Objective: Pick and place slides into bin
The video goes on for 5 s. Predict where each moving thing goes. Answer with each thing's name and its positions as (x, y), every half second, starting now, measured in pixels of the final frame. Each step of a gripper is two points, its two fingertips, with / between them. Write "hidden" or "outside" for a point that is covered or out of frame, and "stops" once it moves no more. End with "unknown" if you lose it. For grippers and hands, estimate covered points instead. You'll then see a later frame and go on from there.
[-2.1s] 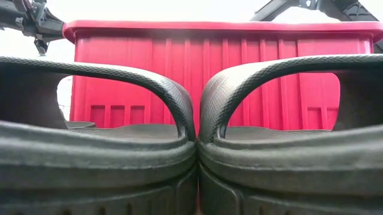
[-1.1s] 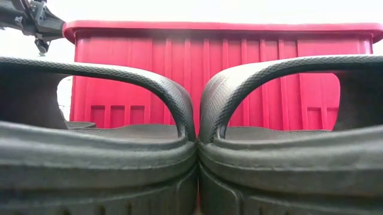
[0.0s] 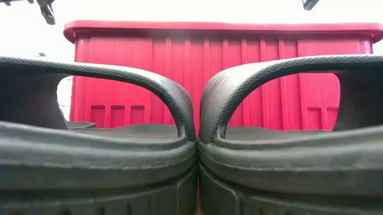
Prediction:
robot's right gripper: outside outside outside outside outside outside outside stops

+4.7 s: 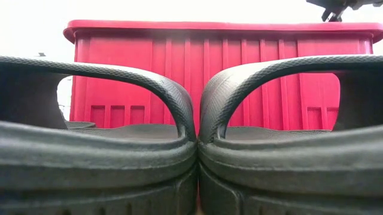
robot's left gripper: outside outside outside outside outside outside outside outside (166, 34)/(166, 34) (167, 49)/(167, 49) (166, 67)/(166, 67)

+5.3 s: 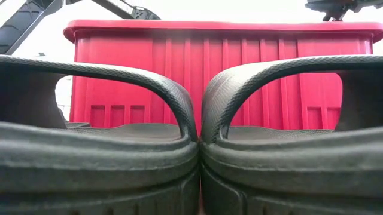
robot's left gripper: (162, 70)/(162, 70) (162, 89)/(162, 89) (160, 99)/(160, 99) (160, 102)/(158, 97) (172, 54)/(168, 42) outside outside outside outside outside outside

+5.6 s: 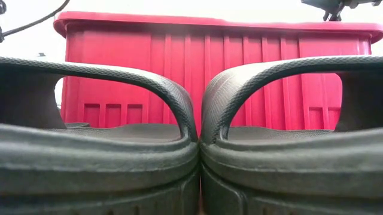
robot's left gripper: outside outside outside outside outside outside outside outside outside outside (186, 32)/(186, 32)
robot's right gripper: outside/(304, 0) outside/(304, 0) outside outside/(303, 0) outside/(301, 1) outside outside/(292, 1) stops

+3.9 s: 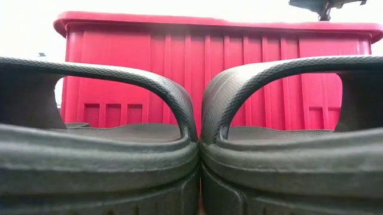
robot's left gripper: outside outside (187, 24)/(187, 24) (192, 44)/(192, 44) (197, 70)/(197, 70) (197, 85)/(197, 85) (189, 99)/(189, 99) (189, 101)/(188, 100) (193, 101)/(192, 94) (174, 71)/(173, 68) (135, 85)/(135, 85)

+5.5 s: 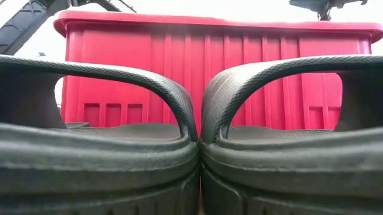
red plastic bin: (217, 87) (217, 87) (217, 87) (216, 86) (215, 86) (203, 86) (200, 86) (196, 86) stops
robot's left gripper: (130, 100)/(130, 100) (134, 101)/(134, 101) (135, 101)/(135, 101) (131, 103)/(131, 103) (127, 101)/(127, 101) (136, 102)/(136, 102) (150, 94)/(149, 94) (189, 67)/(189, 63) (177, 92)/(175, 84) (178, 106)/(177, 100) (196, 91)/(196, 91)
robot's right gripper: outside/(292, 2) (292, 29)/(293, 29) (307, 42)/(307, 42) (310, 65)/(310, 65) (311, 68)/(311, 68) (306, 68)/(306, 68) (304, 68)/(304, 68) stops

